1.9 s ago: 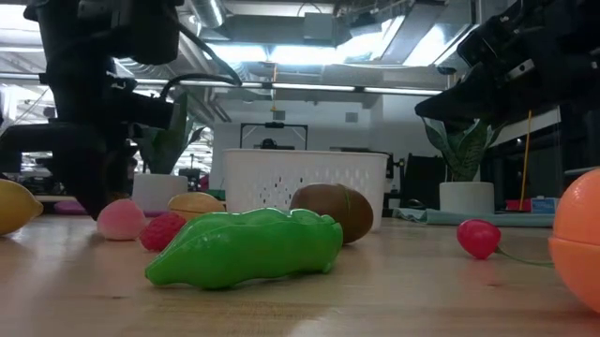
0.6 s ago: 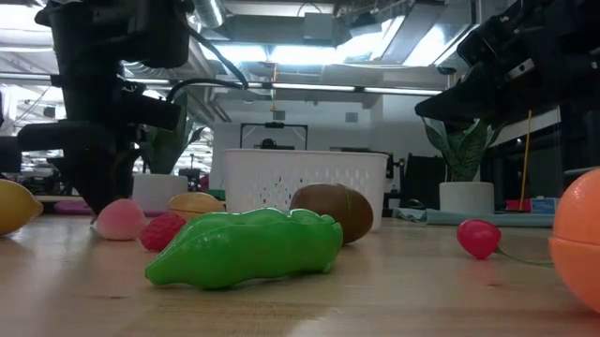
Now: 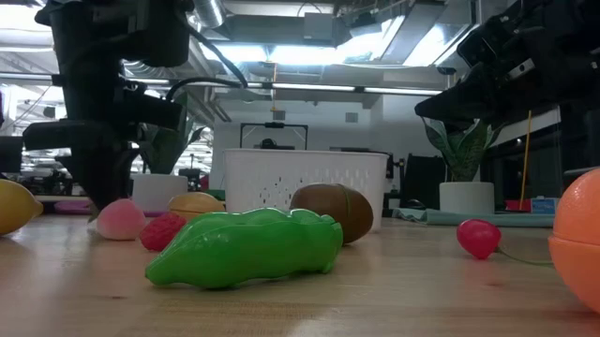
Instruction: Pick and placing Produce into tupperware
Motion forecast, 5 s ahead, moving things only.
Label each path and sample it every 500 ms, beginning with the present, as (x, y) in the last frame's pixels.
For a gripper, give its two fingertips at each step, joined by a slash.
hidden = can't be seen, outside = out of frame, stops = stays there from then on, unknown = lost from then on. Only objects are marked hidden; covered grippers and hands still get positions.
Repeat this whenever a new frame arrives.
red toy strawberry: (113, 217) (113, 217) (128, 174) (152, 142) (162, 112) (170, 89) (190, 98) (205, 101) (235, 101) (265, 101) (272, 116)
robot's left gripper: (121, 212)/(114, 217) (119, 212)/(113, 216) (129, 179)/(124, 179) (154, 138)/(151, 135) (176, 104)/(170, 97) (180, 95)/(173, 87) (190, 105)/(189, 100) (209, 104)/(209, 99) (240, 105)/(241, 100) (272, 103)/(273, 99) (266, 118)/(267, 115)

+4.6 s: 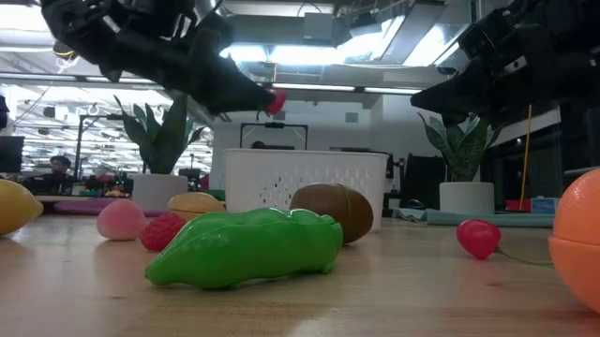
red toy strawberry: (271, 101) (272, 119) (273, 138) (274, 153) hidden hidden hidden hidden hidden hidden hidden
robot's left gripper: (273, 106)/(274, 102) (263, 118)/(264, 115) (263, 123)/(263, 121) (273, 157)/(273, 156) (273, 160)/(273, 159) (275, 158)/(275, 158) (275, 120)/(275, 117) (241, 86)/(240, 79) (216, 88)/(213, 80) (210, 103)/(207, 95) (210, 103)/(207, 96)
robot's right gripper: (411, 100)/(410, 101) (411, 100)/(410, 101) (411, 100)/(410, 101) (411, 101)/(410, 102) (411, 101)/(410, 102) (411, 101)/(410, 102) (411, 101)/(410, 102) (413, 130)/(412, 132) (415, 139)/(414, 140) (419, 133)/(410, 144) (441, 99)/(419, 115)

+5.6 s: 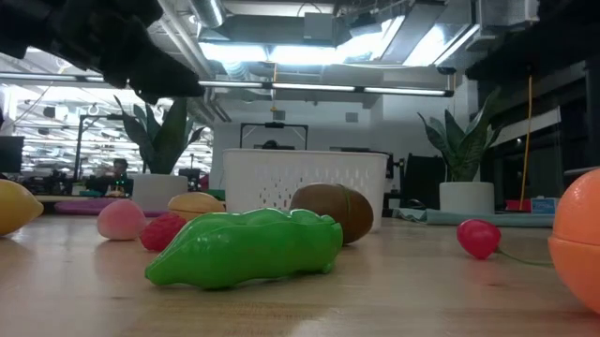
robot's left gripper: (204, 90)/(198, 80) (201, 81)/(193, 70) (202, 77)/(192, 63) stops
robot's right gripper: (513, 50)/(471, 77) (572, 94)/(525, 112) outside outside outside outside outside outside outside outside (528, 104)/(528, 104)

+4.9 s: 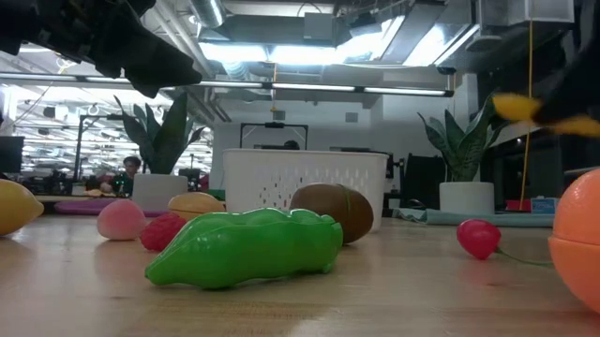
slender yellow toy corn: (547, 116) (495, 91) (481, 76) (462, 69) (435, 79) (397, 91) (360, 102) (331, 113) (335, 123) (337, 136) (337, 153)
robot's left gripper: (201, 77)/(193, 65) (202, 77)/(194, 65) (215, 76)/(207, 66) (203, 64)/(194, 54) (197, 70)/(188, 59) (198, 72)/(190, 61) (198, 73)/(189, 62) (198, 77)/(188, 66) (195, 76)/(185, 64) stops
robot's right gripper: (541, 122)/(540, 122) (487, 90)/(487, 91) (470, 69)/(470, 70) (455, 66)/(454, 67) (429, 82)/(429, 82) (415, 94)/(415, 94) (366, 104)/(366, 104) (322, 111)/(322, 111) (328, 135)/(328, 135) (335, 143)/(335, 143) (324, 167)/(324, 167)

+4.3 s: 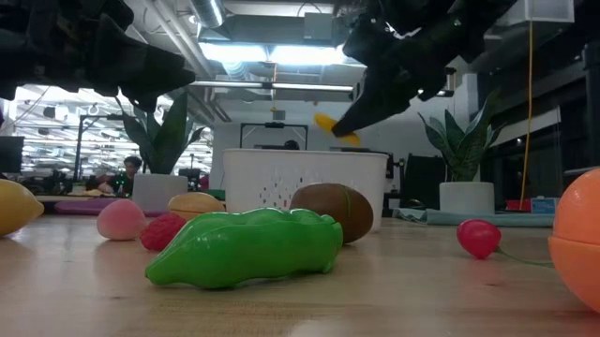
slender yellow toy corn: (337, 129) (337, 146) (336, 163) (336, 176) hidden hidden hidden hidden hidden hidden hidden
robot's left gripper: (195, 76)/(184, 63) (194, 75)/(184, 63) (194, 78)/(183, 67) (193, 79)/(183, 67) (193, 80)/(183, 69) (193, 80)/(183, 69) (193, 82)/(183, 72) (193, 83)/(182, 71) (200, 93)/(184, 71) (200, 93)/(182, 73) (207, 103)/(193, 87)
robot's right gripper: (334, 134)/(334, 134) (325, 156)/(325, 156) (324, 174)/(324, 174) (324, 175)/(324, 175) (323, 172)/(320, 172) (339, 121)/(335, 125) (367, 85)/(363, 93) (373, 81)/(366, 89) stops

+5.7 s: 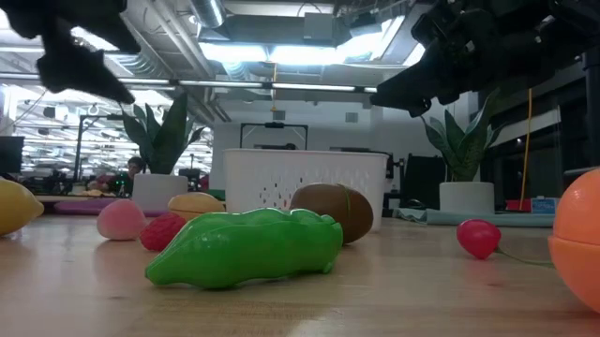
robot's left gripper: (134, 101)/(137, 55) (52, 91)/(79, 68) outside outside/(25, 108) outside/(44, 113) outside/(27, 165) outside/(37, 209) outside/(36, 245) outside/(30, 248) outside/(21, 248) outside/(20, 244)

